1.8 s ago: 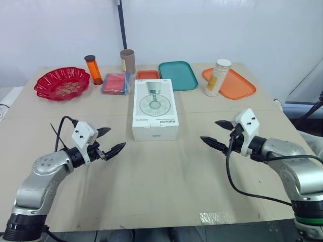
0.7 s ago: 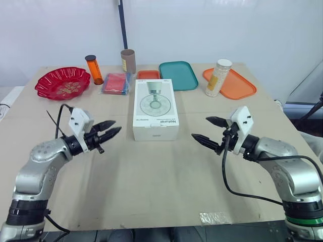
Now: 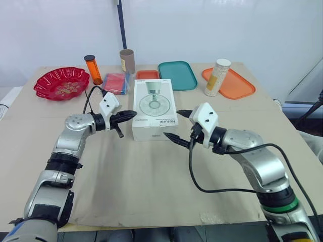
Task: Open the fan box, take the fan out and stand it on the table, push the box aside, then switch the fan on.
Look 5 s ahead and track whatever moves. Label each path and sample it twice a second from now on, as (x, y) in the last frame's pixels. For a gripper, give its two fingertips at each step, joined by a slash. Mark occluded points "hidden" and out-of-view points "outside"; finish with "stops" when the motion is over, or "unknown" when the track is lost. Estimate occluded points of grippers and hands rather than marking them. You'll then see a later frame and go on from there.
right gripper: (176, 111)/(163, 133) (171, 107)/(159, 127) (167, 108)/(156, 128) (174, 104)/(160, 121) (183, 102)/(169, 113) (190, 100)/(176, 107) (192, 100)/(179, 107) (200, 102)/(187, 110) (195, 112)/(182, 120) (196, 115)/(182, 124) (198, 118)/(182, 128)

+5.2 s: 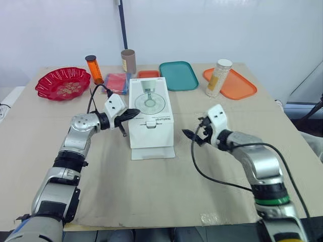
left gripper: (139, 110)/(140, 112) (139, 111)/(140, 113) (137, 112)/(138, 114) (133, 114)/(134, 116) (135, 113)/(136, 115) (138, 112)/(139, 114) (139, 112)/(140, 113) (140, 113)/(141, 114) stops
right gripper: (198, 119)/(182, 130) (184, 120)/(174, 140) (178, 115)/(170, 136) (169, 115)/(161, 141) (171, 106)/(160, 128) (173, 96)/(158, 116) (170, 94)/(155, 113) (165, 105)/(152, 123) (171, 118)/(158, 127) (176, 126)/(165, 134) (187, 130)/(183, 134)

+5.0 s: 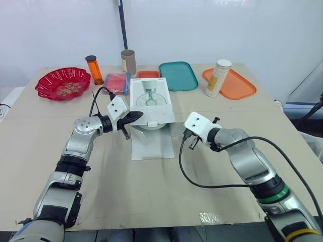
left gripper: (142, 112)/(143, 114) (139, 112)/(140, 114) (139, 113)/(140, 114) (139, 113)/(140, 114) (138, 113)/(139, 115) (138, 114)/(139, 116) (136, 116)/(137, 118) (130, 124)/(131, 126) (124, 131)/(125, 133) (127, 131)/(128, 133) (131, 131)/(132, 133)
right gripper: (187, 130)/(183, 134) (174, 124)/(171, 125) (175, 123)/(173, 124) (174, 119)/(173, 120) (169, 115)/(168, 116) (165, 115)/(164, 117) (161, 116)/(161, 117) (157, 117)/(157, 118) (153, 117)/(153, 119) stops

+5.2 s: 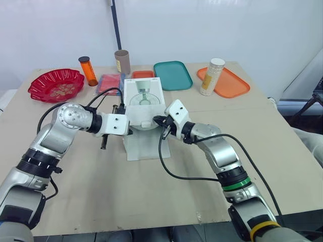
left gripper: (132, 131)/(133, 133) (128, 128)/(129, 130) (124, 125)/(125, 127) (128, 127)/(129, 128) (138, 134)/(139, 135) (143, 137)/(144, 139) (136, 134)/(137, 135) (141, 134)/(142, 135) (146, 134)/(147, 135) (149, 148)/(150, 150) (147, 138)/(148, 140)
right gripper: (153, 117)/(153, 119) (155, 116)/(155, 118) (157, 115)/(156, 116) (158, 115)/(157, 116) (158, 116)/(158, 117) (159, 117)/(158, 119) (158, 117)/(157, 119) (157, 118)/(157, 119) (157, 118)/(156, 120) (161, 119)/(160, 120) (160, 118)/(159, 119)

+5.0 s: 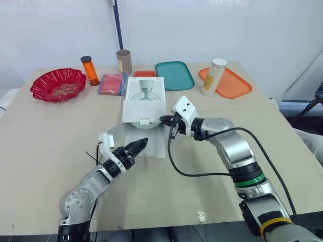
mint green desk fan: (146, 109) (146, 109) (146, 109) (146, 109) (146, 109) (146, 108) (146, 108) (146, 108) (147, 108) (146, 110) (144, 116)
left gripper: (147, 138)/(148, 140) (148, 133)/(148, 136) (148, 128)/(149, 132) (149, 124)/(149, 128) (149, 124)/(149, 129) (151, 124)/(151, 129) (151, 124)/(151, 128) (149, 123)/(149, 127) (148, 121)/(148, 126) (146, 124)/(146, 128) (143, 131)/(143, 135)

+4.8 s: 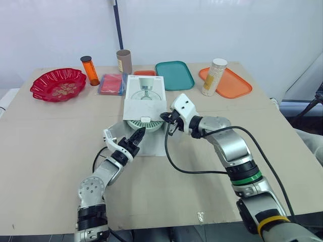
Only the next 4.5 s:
white fan box: (145, 109) (142, 113) stops
mint green desk fan: (145, 112) (142, 121) (142, 121) (140, 124) (139, 130) (138, 135) (136, 132) (137, 132) (138, 136) (135, 144)
left gripper: (145, 127)/(145, 131) (140, 138)/(139, 141) (140, 138)/(139, 141) (139, 142)/(138, 145) (137, 149)/(136, 153) (134, 155)/(132, 159) (123, 140)/(121, 154) (127, 138)/(123, 153) (126, 141)/(123, 157) (123, 152)/(120, 167)
right gripper: (160, 114)/(160, 116) (159, 115)/(158, 116) (157, 117)/(156, 118) (156, 117)/(155, 118) (155, 116)/(154, 118) stops

